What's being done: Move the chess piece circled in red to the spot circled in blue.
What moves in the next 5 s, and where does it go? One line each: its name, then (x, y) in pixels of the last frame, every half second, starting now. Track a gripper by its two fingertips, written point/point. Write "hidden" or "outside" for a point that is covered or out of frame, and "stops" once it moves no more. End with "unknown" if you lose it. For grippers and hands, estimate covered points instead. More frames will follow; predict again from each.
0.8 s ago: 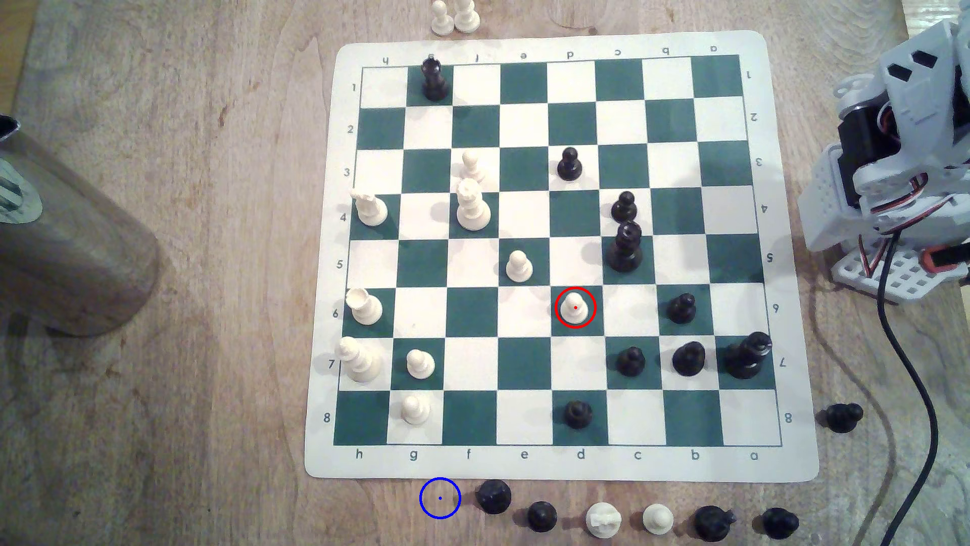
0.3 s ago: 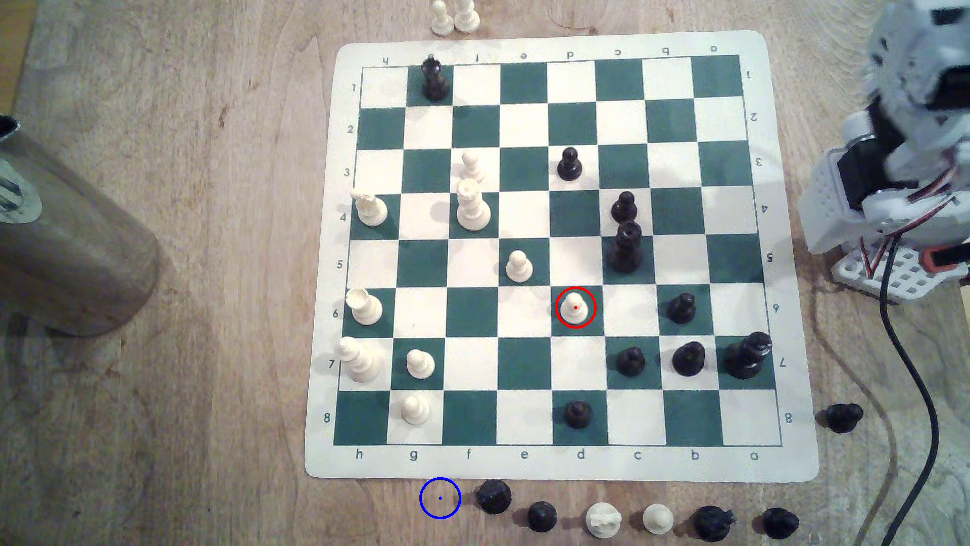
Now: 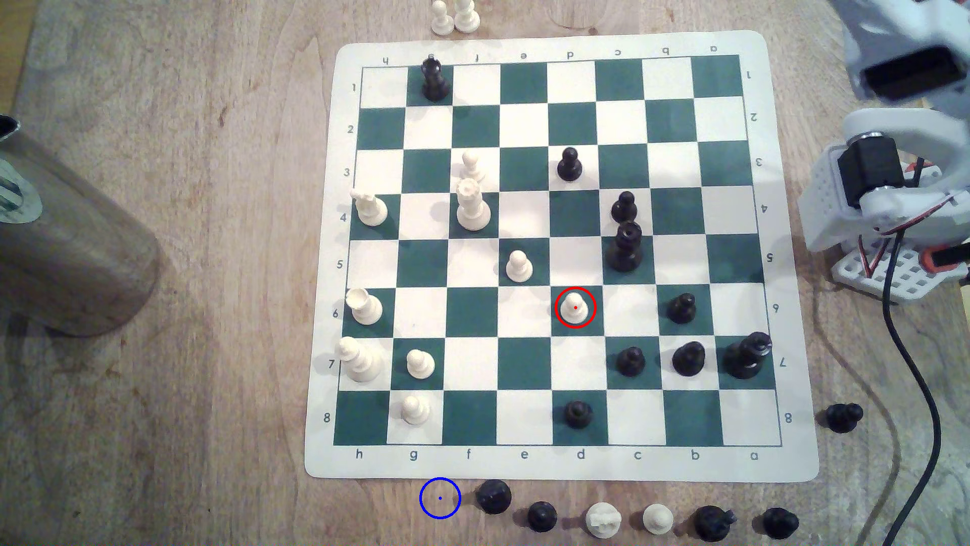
gripper: outside (630, 176)/(628, 166) (605, 244)/(601, 222) (591, 279)/(585, 250) (586, 296)/(579, 265) (575, 304)/(570, 277) (570, 307)/(565, 283) (570, 307)/(566, 284) (573, 308)/(569, 287) (587, 310)/(585, 301) (573, 360)/(569, 349)

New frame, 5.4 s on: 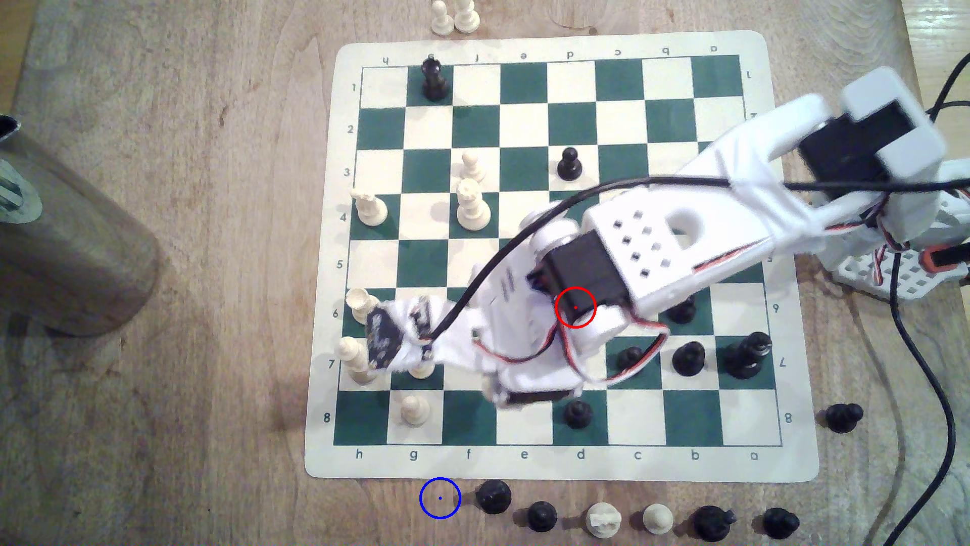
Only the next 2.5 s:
gripper: (510, 393)/(506, 382) (469, 452)/(466, 442) (458, 477)/(454, 467) (446, 492)/(443, 482) (450, 492)/(447, 481) (453, 498)/(448, 481)

